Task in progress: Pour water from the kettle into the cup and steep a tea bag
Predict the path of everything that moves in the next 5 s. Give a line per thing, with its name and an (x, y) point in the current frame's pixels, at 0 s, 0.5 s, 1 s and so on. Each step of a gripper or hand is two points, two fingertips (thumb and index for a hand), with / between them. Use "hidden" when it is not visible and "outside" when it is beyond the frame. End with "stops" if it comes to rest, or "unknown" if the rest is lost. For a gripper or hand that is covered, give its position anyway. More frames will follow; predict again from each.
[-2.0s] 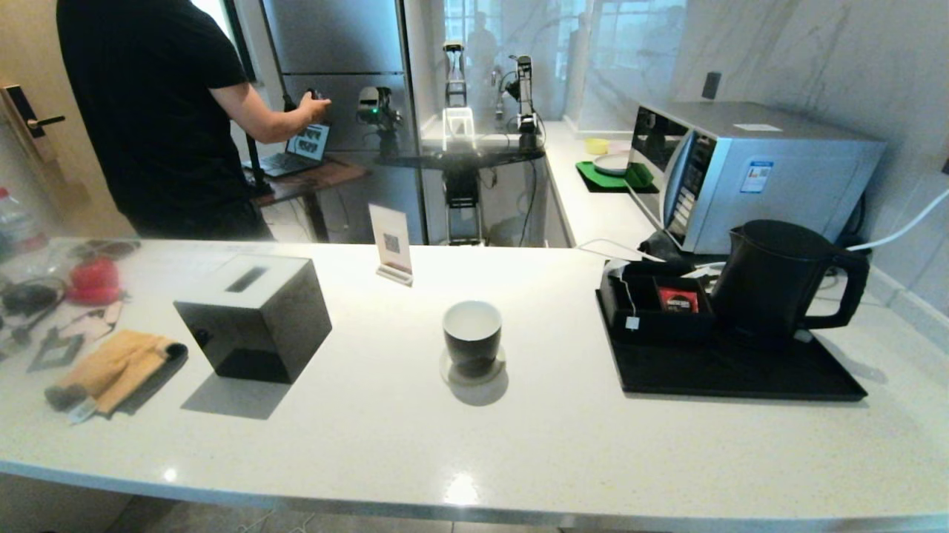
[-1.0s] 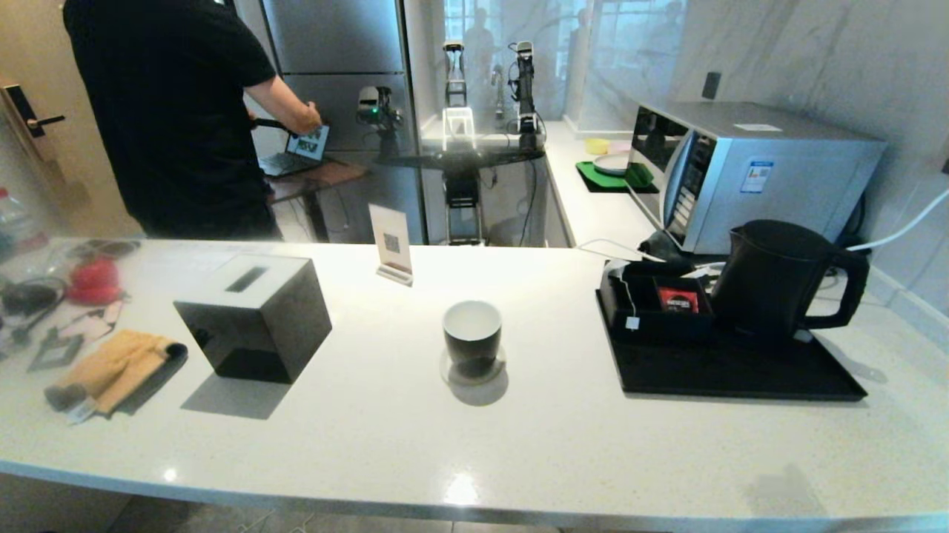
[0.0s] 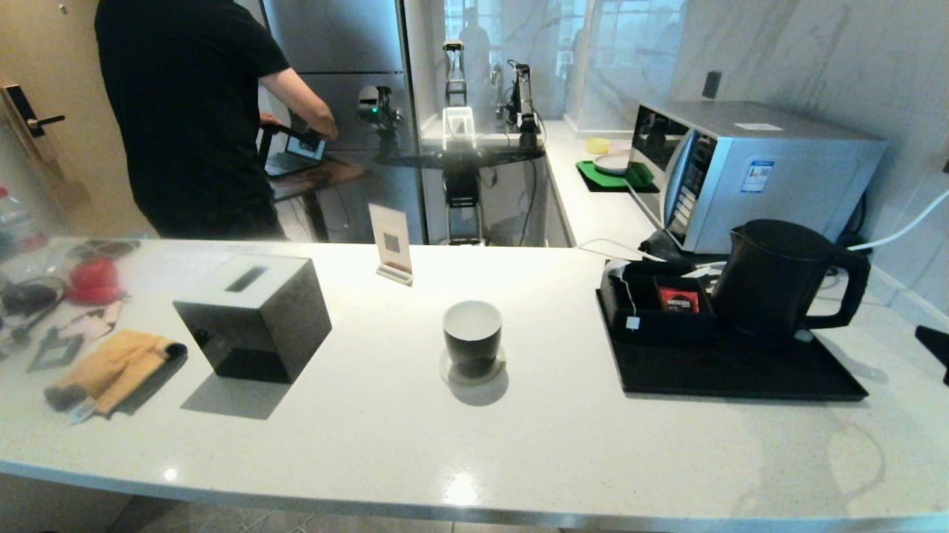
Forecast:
human hand on the right: (328, 130)/(332, 141) (335, 135)/(341, 145) (340, 136)/(346, 147) (345, 135)/(349, 145) (349, 133)/(351, 144) (351, 133)/(353, 143) (353, 133)/(354, 142) (348, 126)/(350, 135) (329, 107)/(336, 114) (306, 86)/(316, 93) (283, 80)/(296, 87)
robot's right gripper: (918, 331)/outside (871, 332)/outside (847, 310)/(933, 322) (835, 297)/(918, 309) (838, 285)/(920, 297) (831, 284)/(910, 297) (829, 275)/(907, 289) (828, 269)/(905, 282) (843, 272)/(887, 280) (855, 274)/(872, 277) (855, 266)/(874, 269)

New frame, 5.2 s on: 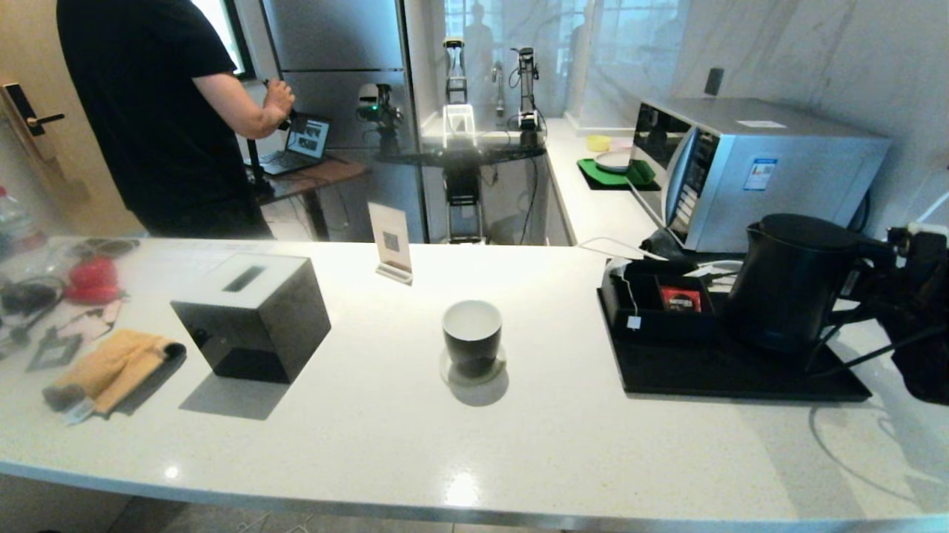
black electric kettle: (798, 281) (804, 272) (810, 262) (816, 251) (798, 238) (754, 235) (709, 243) (668, 262) (640, 279) (619, 295) (605, 303)
human hand on the right: (274, 81)/(289, 87) (293, 85)/(305, 93) (311, 88)/(321, 98) (328, 90)/(336, 102) (333, 91)/(342, 103) (335, 91)/(342, 103) (334, 90)/(342, 102) (328, 84)/(335, 95) (319, 82)/(326, 93) (318, 95)/(325, 105) (321, 107)/(327, 117)
robot's right gripper: (861, 259)/(880, 262) (875, 245)/(894, 249) (879, 240)/(900, 244) (891, 227)/(912, 232) (870, 208)/(892, 211) (821, 199)/(842, 201) (770, 205)/(790, 206) (726, 217)/(746, 217) (696, 231)/(716, 230) (678, 243)/(697, 242) (667, 249)/(686, 247)

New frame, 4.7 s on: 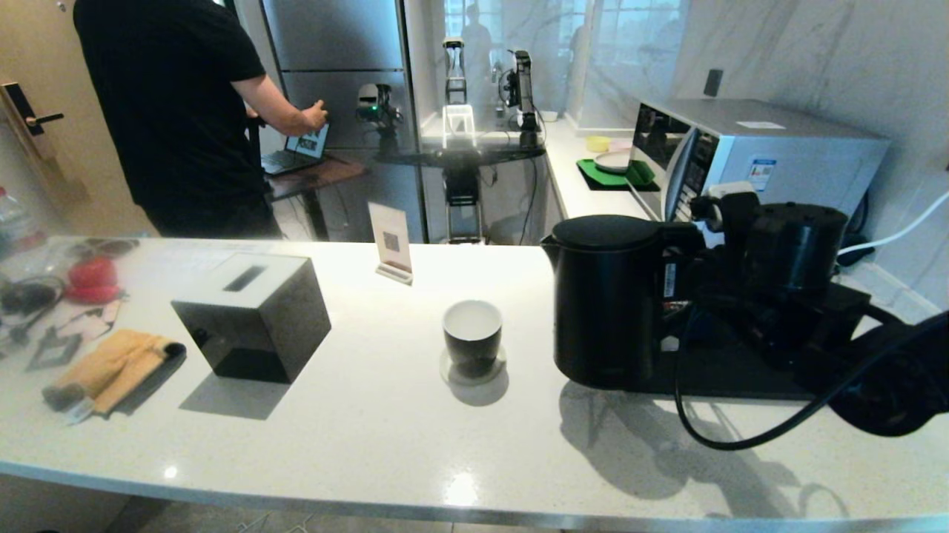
black electric kettle: (612, 301) (601, 304) (586, 306) (574, 305) (571, 307) (565, 309) (562, 306) stops
human hand on the right: (319, 102)/(326, 111) (322, 110)/(328, 120) (323, 111)/(329, 121) (320, 113)/(328, 122) (321, 114)/(327, 123) (325, 117)/(329, 126) (328, 119)/(332, 128) stops
human hand on the left: (257, 110)/(262, 117) (263, 116)/(269, 122) (265, 116)/(271, 123) (264, 116)/(270, 123) (264, 116)/(272, 123) (269, 117)/(275, 124) stops
robot's right gripper: (675, 246)/(694, 244) (661, 249)/(680, 247) (642, 251)/(661, 248) (628, 246)/(645, 241) (623, 245)/(641, 239) (614, 244)/(631, 238) (607, 240)/(624, 232) (604, 237)/(620, 229) (601, 235)/(616, 226) stops

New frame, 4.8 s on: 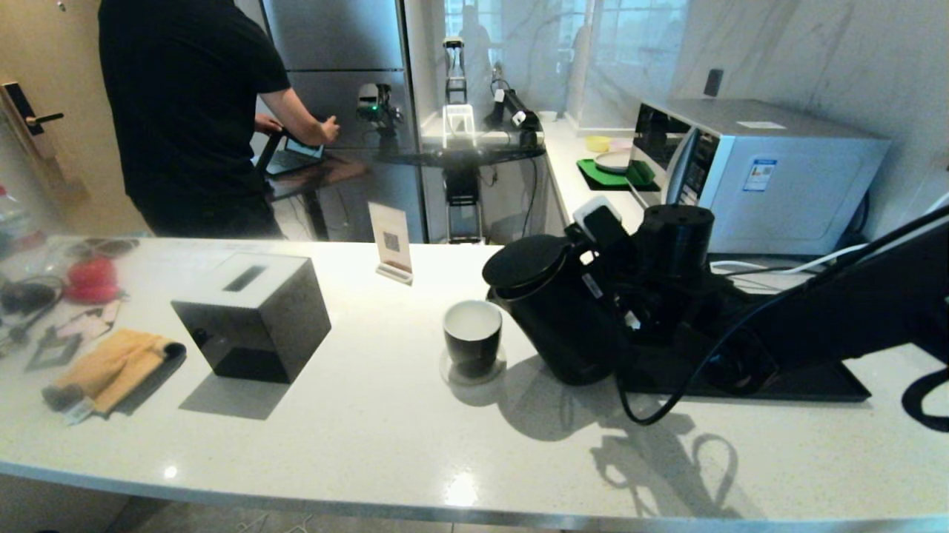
human hand on the right: (332, 117)/(338, 126) (331, 112)/(337, 120) (333, 111)/(339, 119) (339, 116)/(344, 125) (345, 120)/(349, 130) (349, 127)/(351, 136) (351, 129)/(353, 138) (348, 125)/(351, 133) (344, 119)/(349, 126) (339, 114)/(346, 120) (326, 104)/(335, 111)
human hand on the left: (274, 120)/(282, 127) (271, 118)/(278, 126) (269, 118)/(276, 127) (270, 119)/(277, 128) (271, 121)/(279, 130) (274, 124)/(281, 133) (277, 125)/(284, 134) (274, 124)/(281, 133) (269, 121)/(275, 129) (263, 119)/(269, 126) (253, 116)/(258, 123)
robot's right gripper: (597, 239)/(612, 229) (596, 240)/(611, 231) (594, 242)/(608, 232) (590, 233)/(604, 223) (591, 230)/(605, 220) (586, 223)/(599, 212) (577, 222)/(589, 210) (576, 219)/(587, 207) (576, 218)/(587, 205) (574, 218)/(584, 205) (569, 216)/(579, 203)

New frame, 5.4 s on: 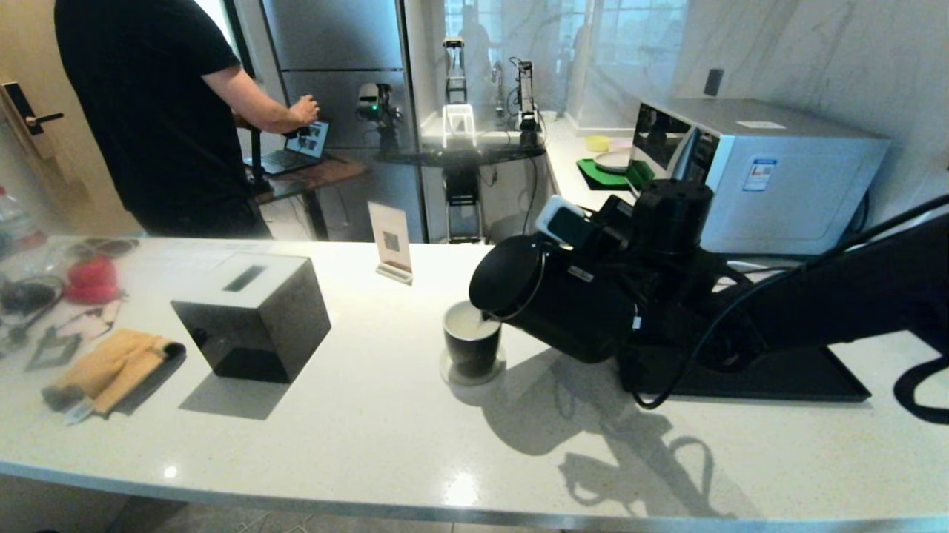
human hand on the right: (308, 96)/(317, 104) (295, 95)/(306, 102) (289, 96)/(302, 104) (285, 98)/(298, 105) (291, 88)/(304, 97) (307, 89)/(317, 100) (315, 98)/(322, 108) (319, 104)/(327, 114) (321, 105)/(329, 117) (323, 104)/(329, 116) (318, 95)/(324, 106)

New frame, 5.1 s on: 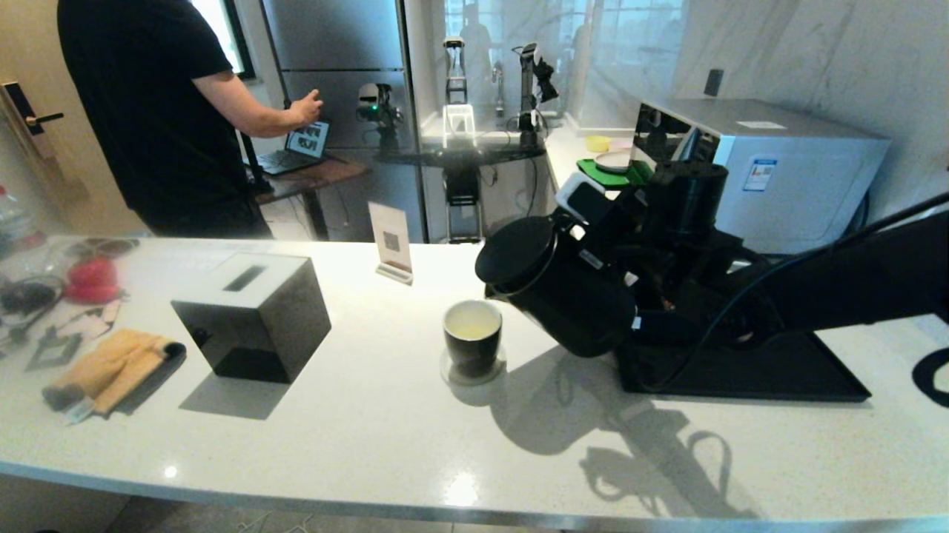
black electric kettle: (558, 283) (570, 268) (612, 245) (692, 223) (776, 215) (814, 225) (819, 243) (815, 263) (804, 272) (796, 276) (788, 279)
human hand on the right: (316, 92)/(322, 102) (308, 90)/(314, 101) (320, 102)/(326, 111) (332, 113)/(333, 123) (338, 120)/(340, 129) (345, 124)/(348, 134) (352, 128)/(354, 138) (357, 130)/(360, 141) stops
human hand on the left: outside (245, 111)/(251, 118) (252, 111)/(258, 118) (260, 113)/(266, 121) (266, 116)/(272, 124) (269, 120)/(275, 127) (272, 123)/(278, 131) stops
robot's right gripper: (584, 205)/(595, 193) (604, 195)/(617, 184) (656, 179)/(672, 171) (744, 169)/(763, 164) (842, 174)/(865, 172) (896, 199)/(920, 200) (904, 216)/(927, 219) (888, 246)/(909, 249) (873, 258)/(894, 261) (863, 266)/(883, 270) (850, 273)/(869, 277)

